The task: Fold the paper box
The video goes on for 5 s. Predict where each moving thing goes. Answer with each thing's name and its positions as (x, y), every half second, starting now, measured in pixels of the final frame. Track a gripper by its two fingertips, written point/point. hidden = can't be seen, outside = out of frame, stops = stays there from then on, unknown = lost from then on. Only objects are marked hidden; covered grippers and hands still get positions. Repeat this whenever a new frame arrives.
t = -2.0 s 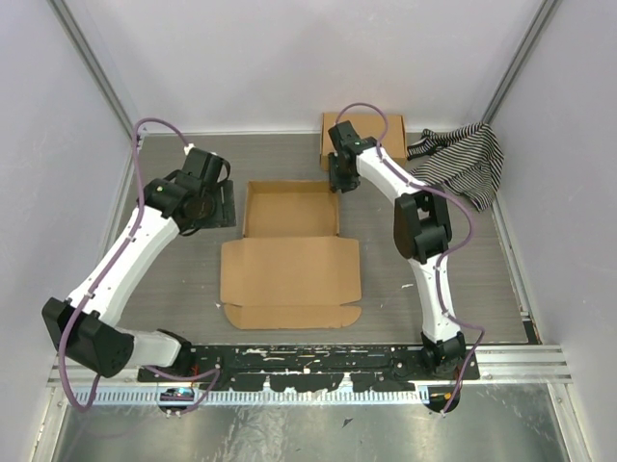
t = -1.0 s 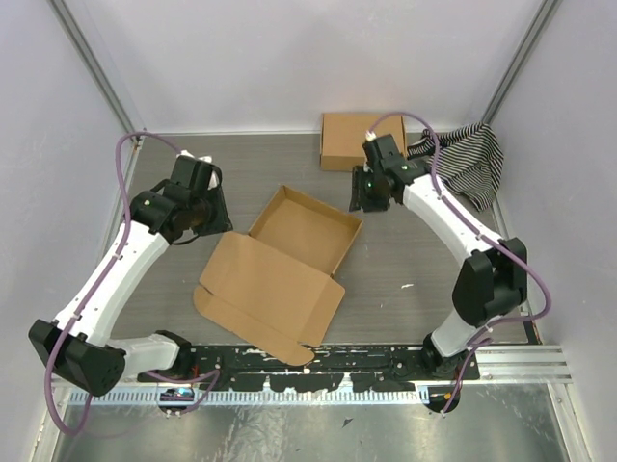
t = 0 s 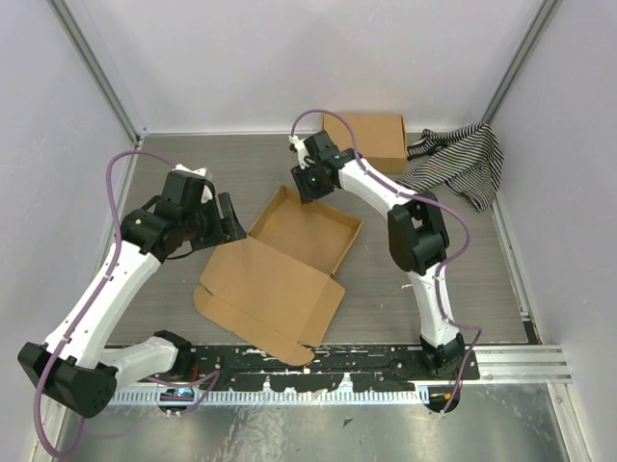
foldable brown cardboard box: (281, 270) (264, 252) (254, 246) (258, 250) (258, 250) (260, 249) (268, 239) stops
robot's left gripper: (220, 240)/(244, 234) (225, 246)/(246, 239) (235, 242)/(258, 224) (216, 242)/(234, 230) (201, 264)/(220, 251) (198, 270)/(219, 256) (191, 251)/(212, 237) (181, 229)/(200, 215) (190, 232)/(207, 220) (198, 225)/(212, 216) (210, 217)/(225, 210)
robot's right gripper: (304, 201)/(314, 197) (332, 211)/(333, 211) (302, 257)/(329, 257) (302, 205)/(306, 205) (305, 232)/(313, 229) (306, 238)/(310, 237) (318, 247)/(319, 247) (299, 206)/(330, 207) (312, 193)/(331, 199) (312, 201)/(321, 203) (305, 208)/(313, 208)

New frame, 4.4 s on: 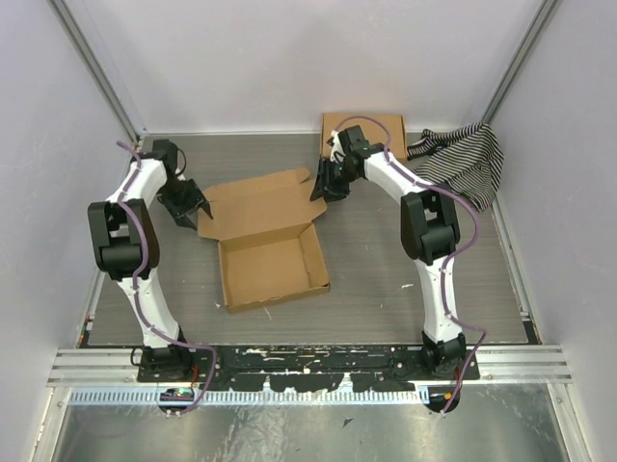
foldable brown cardboard box: (268, 239) (271, 241) (274, 243) (274, 243) (270, 228) (274, 217) (277, 213) (277, 213) (287, 209) stops
robot's left gripper: (197, 228)/(211, 218) (210, 217)/(225, 210) (227, 212)/(242, 207) (220, 216)/(220, 216) (212, 200)/(212, 200) (219, 193)/(219, 193) (225, 187)/(225, 187) (221, 185)/(230, 184) (192, 162)/(217, 160) (209, 175)/(227, 174) (219, 182)/(227, 182)
robot's right gripper: (311, 200)/(320, 202) (305, 207)/(313, 207) (305, 210)/(313, 208) (309, 209)/(317, 207) (317, 191)/(328, 191) (314, 179)/(333, 177) (325, 164)/(328, 163) (331, 168)/(331, 168) (340, 158)/(340, 158) (337, 151)/(338, 151) (334, 157)/(334, 157)

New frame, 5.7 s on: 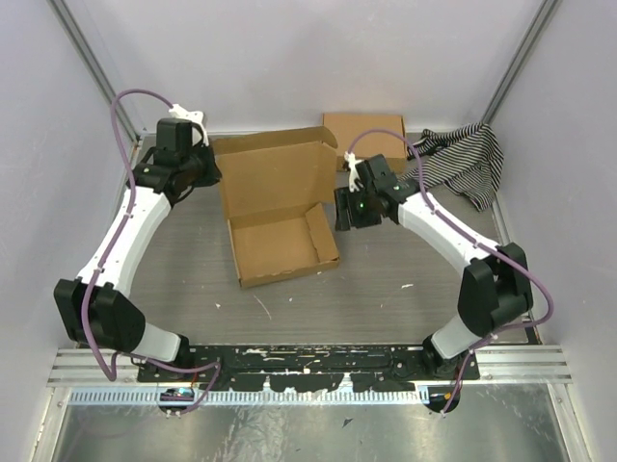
robot's right gripper: (336, 229)/(354, 225) (324, 246)/(339, 241) (330, 233)/(347, 228) (329, 233)/(337, 231) (341, 228)/(342, 228) (339, 228)/(345, 227) (335, 225)/(346, 223) (335, 225)/(352, 223) (367, 165)/(386, 166) (336, 154)/(353, 152) (328, 156)/(339, 154)

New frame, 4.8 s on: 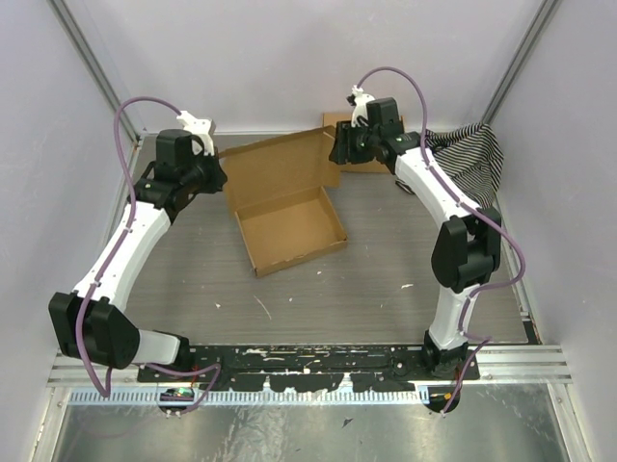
foldable brown cardboard box: (284, 200) (284, 203) (284, 201) (282, 197) (281, 216) (282, 227) (282, 237) stops
robot's left gripper: (225, 177)/(225, 177) (227, 177)/(227, 177) (227, 166)/(227, 166) (232, 164)/(232, 164) (225, 191)/(229, 191) (208, 228)/(221, 226) (198, 250)/(221, 244) (213, 257)/(235, 252) (216, 259)/(240, 254) (225, 261)/(248, 254) (232, 272)/(251, 266)
robot's right gripper: (330, 158)/(344, 156) (320, 159)/(325, 158) (327, 159)/(329, 159) (327, 165)/(328, 165) (325, 187)/(326, 187) (327, 233)/(345, 230) (347, 243)/(372, 241) (321, 250)/(354, 246) (319, 259)/(349, 251) (313, 266)/(340, 257) (311, 270)/(327, 264)

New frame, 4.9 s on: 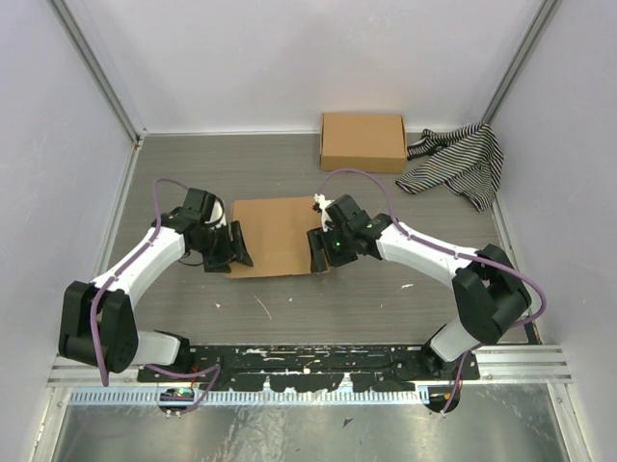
foldable brown cardboard box: (279, 238) (279, 238) (280, 237) (282, 236) (286, 224) (294, 214) (302, 213) stops
robot's left gripper: (231, 270)/(251, 263) (216, 270)/(242, 264) (212, 261)/(240, 257) (225, 266)/(250, 261) (243, 258)/(259, 253) (248, 241)/(261, 237) (254, 245)/(266, 241) (254, 248)/(266, 243) (249, 249)/(265, 244) (247, 244)/(263, 239) (253, 247)/(267, 242)
robot's right gripper: (312, 270)/(330, 264) (308, 267)/(336, 260) (310, 267)/(337, 261) (307, 265)/(332, 260) (309, 241)/(334, 238) (317, 233)/(342, 233) (322, 239)/(351, 240) (327, 236)/(357, 238) (336, 251)/(365, 250) (328, 235)/(355, 235) (329, 243)/(354, 243)

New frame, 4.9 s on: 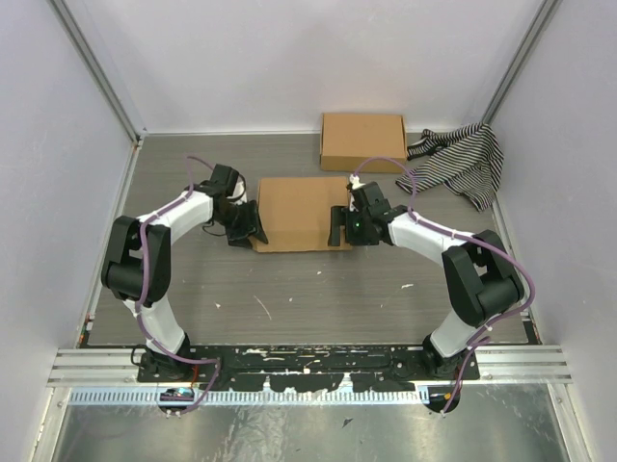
robot's left gripper: (253, 246)/(267, 241) (258, 248)/(265, 245) (254, 251)/(262, 249) (247, 258)/(256, 256) (248, 256)/(257, 254) (252, 249)/(257, 248) stops

